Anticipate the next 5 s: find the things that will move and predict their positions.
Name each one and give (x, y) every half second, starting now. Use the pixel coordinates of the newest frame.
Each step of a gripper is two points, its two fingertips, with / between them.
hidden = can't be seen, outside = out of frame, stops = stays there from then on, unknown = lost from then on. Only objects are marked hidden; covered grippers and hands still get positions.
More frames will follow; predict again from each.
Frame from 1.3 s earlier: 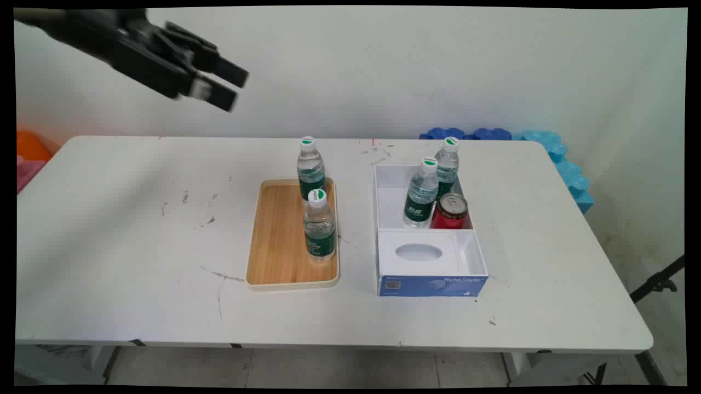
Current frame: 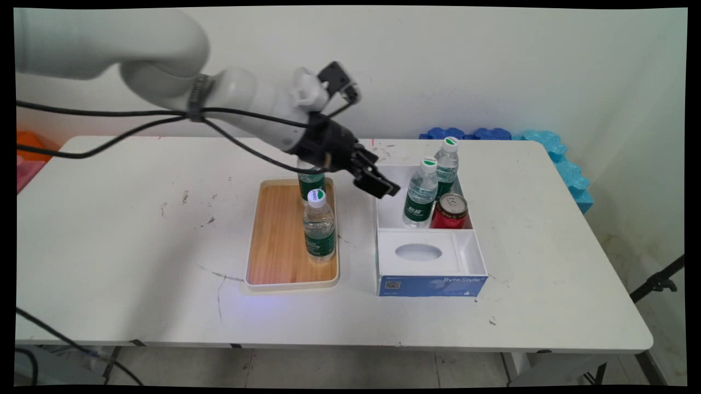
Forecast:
water bottle with green label: (421, 195) (421, 195) (421, 195) (421, 195) (421, 195) (419, 191) (416, 186) (413, 171) (409, 144) (362, 142) (309, 144)
black robot gripper: (383, 193)/(398, 190) (407, 196)/(418, 191) (417, 204)/(426, 195) (422, 208)/(430, 198) (426, 211)/(433, 200) (423, 205)/(430, 195) (420, 198)/(426, 188) (417, 181)/(422, 173) (412, 155)/(418, 146) (363, 154)/(371, 141) (307, 156)/(317, 140)

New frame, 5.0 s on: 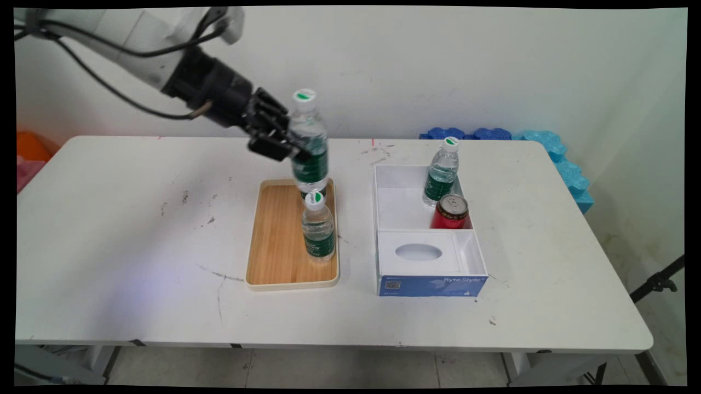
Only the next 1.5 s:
water bottle with green label: (309, 144) (279, 164) (267, 188) (274, 207)
black robot gripper: (307, 156)/(317, 140) (275, 176)/(286, 159) (265, 200)/(275, 183) (272, 219)/(282, 201)

